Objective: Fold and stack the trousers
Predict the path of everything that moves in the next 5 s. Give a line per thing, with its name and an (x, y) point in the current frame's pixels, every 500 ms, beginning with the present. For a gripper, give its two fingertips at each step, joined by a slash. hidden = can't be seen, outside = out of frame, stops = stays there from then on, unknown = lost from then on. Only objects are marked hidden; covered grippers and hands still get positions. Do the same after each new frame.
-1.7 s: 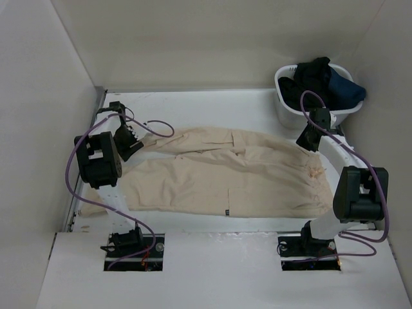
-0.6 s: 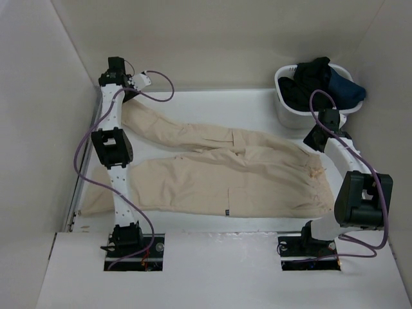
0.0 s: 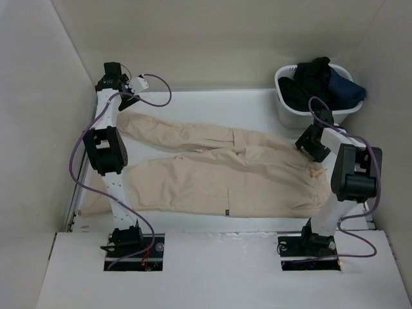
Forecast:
beige trousers: (219, 174) (219, 173) (220, 173) (218, 170) (217, 162) (216, 151) (212, 163) (210, 169) (213, 169) (215, 174) (212, 177)
robot's left gripper: (114, 93)/(122, 106) (114, 108)/(123, 120) (124, 105)/(135, 115) (123, 111)/(134, 121) (124, 115)/(125, 116) (93, 87)/(94, 88) (95, 159)/(96, 161) (84, 137)/(86, 138) (108, 187)/(109, 189) (112, 211)/(115, 216) (100, 177)/(110, 191)
robot's right gripper: (301, 150)/(314, 160) (307, 154)/(308, 155) (308, 149)/(308, 149) (309, 138)/(309, 138) (315, 122)/(315, 122) (328, 116)/(328, 116) (326, 134)/(326, 134) (318, 104)/(318, 104) (323, 136)/(323, 136) (327, 145)/(327, 157) (317, 147)/(320, 167)

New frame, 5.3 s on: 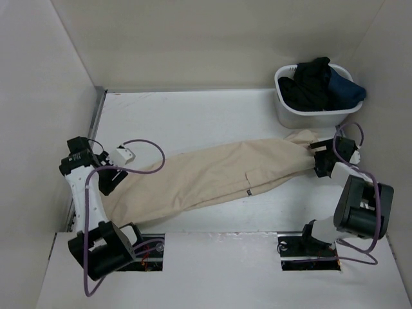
beige trousers: (210, 178) (210, 177) (211, 177) (212, 177) (210, 167) stops
robot's left gripper: (103, 178)/(113, 189) (131, 191)/(135, 201) (127, 186)/(133, 194) (136, 193)/(137, 194) (127, 148)/(133, 155) (98, 145)/(109, 151) (114, 168)/(119, 171) (98, 138)/(100, 139) (108, 161)/(117, 169) (118, 168)/(119, 169) (107, 144)/(109, 146)
robot's right gripper: (311, 147)/(315, 165) (304, 142)/(310, 157) (311, 159)/(311, 159) (318, 160)/(318, 160) (315, 164)/(315, 164) (316, 165)/(316, 165) (317, 165)/(317, 165) (317, 167)/(317, 167) (316, 165)/(316, 165) stops

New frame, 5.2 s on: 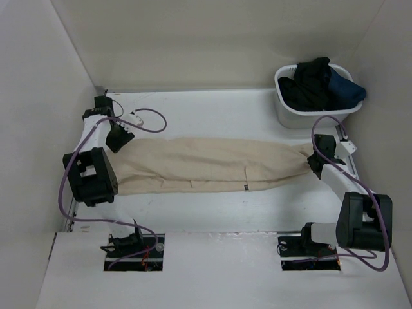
robot's left gripper: (109, 143)/(117, 151) (103, 152)/(113, 165) (115, 175)/(123, 187) (116, 164)/(124, 177) (119, 170)/(126, 185) (111, 168)/(112, 170) (110, 188)/(114, 198) (94, 161)/(104, 170) (120, 156)/(130, 162) (135, 155)/(145, 160) (132, 156)/(142, 161)
robot's right gripper: (318, 163)/(318, 163) (317, 165)/(317, 165) (316, 167)/(316, 167) (316, 168)/(316, 168) (317, 167)/(317, 167) (318, 168)/(318, 168) (317, 169)/(320, 172) (314, 170)/(316, 173) (337, 149)/(337, 149) (239, 146)/(239, 146) (207, 164)/(215, 160)

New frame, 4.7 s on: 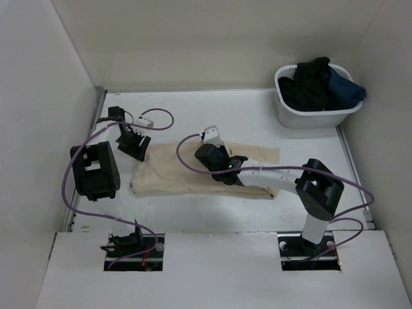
beige trousers: (208, 170) (206, 171) (206, 171) (206, 172) (206, 172) (206, 172) (225, 164) (218, 167) (198, 172) (192, 173) (192, 173)
robot's left gripper: (134, 154)/(144, 160) (131, 155)/(142, 160) (168, 117)/(178, 130) (206, 162)/(212, 172) (205, 164)/(211, 174) (205, 164)/(211, 174) (193, 138)/(202, 150) (171, 155)/(181, 161) (163, 150)/(172, 154) (135, 139)/(147, 139) (169, 158)/(183, 163)
robot's right gripper: (221, 153)/(221, 153) (193, 180)/(207, 168) (237, 157)/(237, 157) (250, 181)/(250, 181) (268, 153)/(283, 161) (264, 178)/(267, 180) (286, 153)/(286, 153) (229, 150)/(229, 150) (180, 160)/(180, 160) (156, 161)/(168, 152) (229, 165)/(243, 170)

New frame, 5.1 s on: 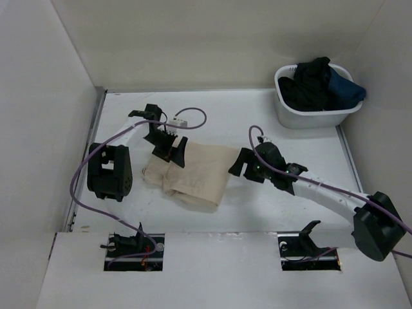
beige trousers: (192, 173) (192, 173) (191, 157) (173, 155) (171, 156) (179, 156) (207, 161) (214, 162) (214, 164) (220, 169) (224, 170)
robot's left gripper: (170, 161)/(184, 166) (178, 166)/(180, 167) (177, 136)/(179, 136) (148, 157)/(150, 156) (151, 150)/(152, 150) (164, 143)/(166, 143) (186, 151)/(187, 151) (181, 147)/(189, 147) (179, 172)/(186, 172) (185, 186)/(190, 186) (179, 175)/(188, 176)
robot's right gripper: (229, 169)/(244, 174) (226, 172)/(239, 178) (229, 175)/(242, 182) (209, 160)/(223, 165) (194, 151)/(205, 157) (212, 158)/(212, 158) (240, 166)/(248, 167) (245, 166)/(259, 169) (231, 187)/(236, 189) (249, 188)/(249, 188) (264, 164)/(279, 173)

